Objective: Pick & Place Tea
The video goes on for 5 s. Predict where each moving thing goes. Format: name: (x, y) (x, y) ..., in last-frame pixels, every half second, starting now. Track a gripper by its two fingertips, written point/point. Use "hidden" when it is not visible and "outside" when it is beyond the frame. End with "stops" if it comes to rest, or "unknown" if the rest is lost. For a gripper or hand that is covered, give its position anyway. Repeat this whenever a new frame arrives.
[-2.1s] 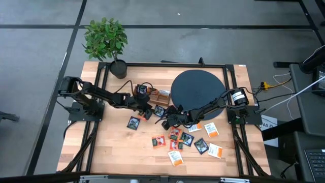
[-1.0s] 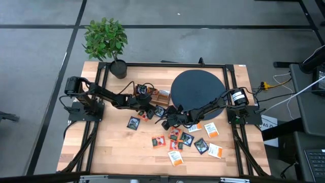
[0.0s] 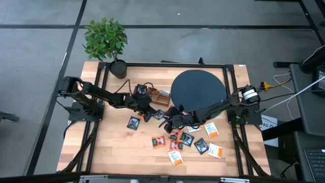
dark blue tea packet: (158, 114) (150, 108) (145, 102) (144, 97) (142, 92) stops
robot's left gripper: (157, 113)/(157, 113) (149, 110)/(149, 110) (142, 98)/(142, 98) (140, 92)/(140, 92) (140, 89)/(140, 89) (141, 89)/(141, 89) (142, 90)/(142, 90) (142, 89)/(142, 89) (143, 88)/(143, 88) (142, 84)/(141, 87) (143, 82)/(142, 85)
robot's right gripper: (163, 117)/(165, 115) (166, 120)/(166, 120) (171, 123)/(171, 123) stops

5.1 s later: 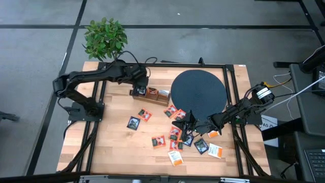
robot's left gripper: (144, 81)/(143, 84) (141, 84)/(141, 87) (137, 98)/(137, 99) (142, 110)/(142, 111) (147, 120)/(147, 120) (148, 121)/(148, 121) (151, 123)/(151, 123) stops
robot's right gripper: (172, 124)/(172, 123) (172, 124)/(172, 123) (171, 127)/(171, 127) (171, 128)/(171, 128) (178, 125)/(178, 125) (182, 119)/(183, 119) (189, 113)/(189, 113) (188, 114)/(191, 111) (189, 118)/(193, 113) (187, 114)/(191, 111) (184, 116)/(188, 113)

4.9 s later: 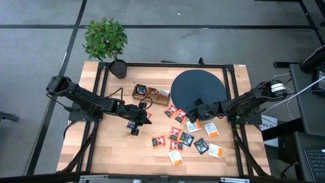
red tea packet: (180, 116) (178, 117) (178, 117) (177, 117) (177, 118) (176, 118) (174, 119) stops
robot's right gripper: (185, 115)/(189, 112) (182, 117)/(186, 113) (182, 118)/(186, 115) (181, 119)/(185, 116) (181, 119)/(185, 117) (178, 120)/(182, 117) (176, 121)/(180, 118) (176, 118)/(176, 118) (176, 118)/(176, 118) (173, 118)/(173, 118) (176, 116)/(176, 116)

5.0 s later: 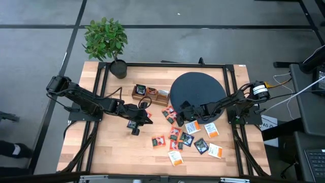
red tea packet: (173, 118) (173, 117) (172, 118) (171, 119) (170, 120) (169, 120) (169, 120) (168, 120) (168, 122) (167, 124) (163, 128)
robot's left gripper: (153, 123)/(153, 124) (153, 123)/(153, 124) (154, 119)/(153, 121) (158, 118)/(157, 123) (165, 122)/(163, 127) (166, 120)/(164, 125) (166, 120)/(164, 124) (166, 119)/(165, 123) (167, 122)/(167, 122) (166, 127)/(166, 127) (159, 131)/(159, 131)

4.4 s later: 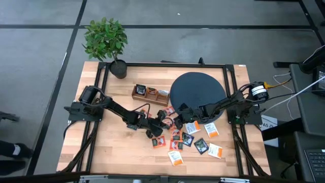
red tea packet: (168, 124) (164, 127) (160, 131) (163, 128) (166, 124) (168, 122) (169, 123) (169, 124) (170, 124) (170, 120) (171, 114)
robot's left gripper: (166, 125)/(166, 125) (160, 131)/(160, 131) (157, 130)/(157, 130) (156, 131)/(156, 131) (162, 125)/(162, 125) (166, 123)/(166, 123) (166, 123)/(166, 123) (166, 124)/(166, 124) (167, 125)/(166, 125) (165, 128)/(164, 129) (160, 122)/(160, 122)
robot's right gripper: (174, 120)/(174, 120) (173, 117)/(173, 117) (171, 117)/(171, 116) (169, 122)/(169, 120) (170, 123)/(168, 115) (172, 126)/(170, 118) (173, 127)/(171, 121) (172, 123)/(172, 123) (172, 124)/(172, 123) (172, 120)/(172, 119) (174, 112)/(174, 112)

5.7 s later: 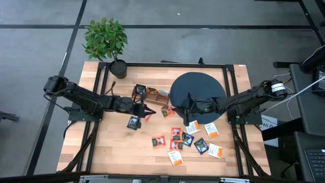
red tea packet: (170, 107) (169, 105) (169, 103) (169, 103) (169, 103) (169, 103) (169, 103) (169, 103) (157, 99) (151, 95) (150, 94)
robot's left gripper: (156, 113)/(156, 113) (159, 102)/(159, 105) (160, 100)/(160, 107) (161, 100)/(162, 107) (165, 99)/(165, 106) (165, 100)/(165, 104) (165, 101)/(165, 103) (165, 104)/(165, 104) (155, 100)/(155, 100) (148, 94)/(148, 94) (147, 96)/(147, 96)
robot's right gripper: (172, 109)/(172, 109) (172, 105)/(172, 104) (172, 104)/(172, 104) (172, 104)/(172, 103) (172, 104)/(172, 103) (172, 104)/(172, 103) (172, 104)/(172, 103) (172, 104)/(172, 102) (172, 106)/(173, 99) (170, 109)/(170, 108) (163, 112)/(164, 112)

